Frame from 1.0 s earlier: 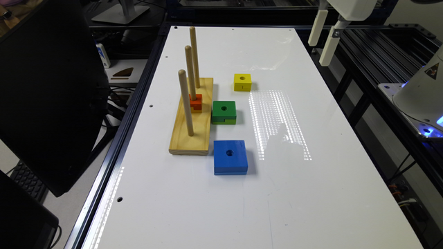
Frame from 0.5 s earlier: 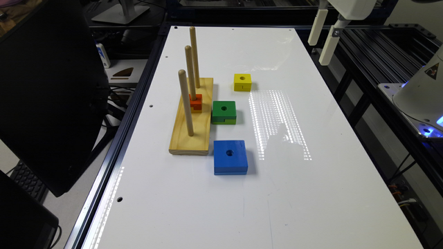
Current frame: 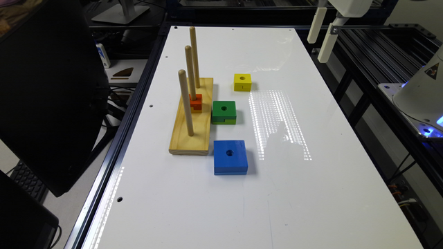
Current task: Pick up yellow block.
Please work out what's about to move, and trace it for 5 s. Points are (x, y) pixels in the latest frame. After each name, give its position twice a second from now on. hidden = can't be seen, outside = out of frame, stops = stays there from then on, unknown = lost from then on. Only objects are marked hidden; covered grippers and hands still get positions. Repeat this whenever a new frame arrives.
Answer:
gripper: (315, 48) (312, 44) (308, 41) (292, 42) (289, 42) (283, 40) (273, 39) (268, 37) (265, 37) (261, 37) (254, 52)

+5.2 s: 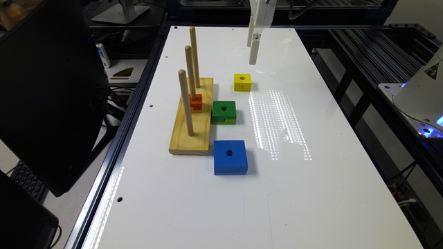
yellow block: (242, 82) (242, 82) (242, 82) (242, 82) (242, 82) (242, 82) (242, 82) (242, 82) (243, 75) (244, 59) (246, 49)
gripper: (254, 51) (252, 65) (252, 68) (249, 72) (247, 72) (246, 77) (242, 81) (242, 81) (241, 76) (243, 66) (246, 46)

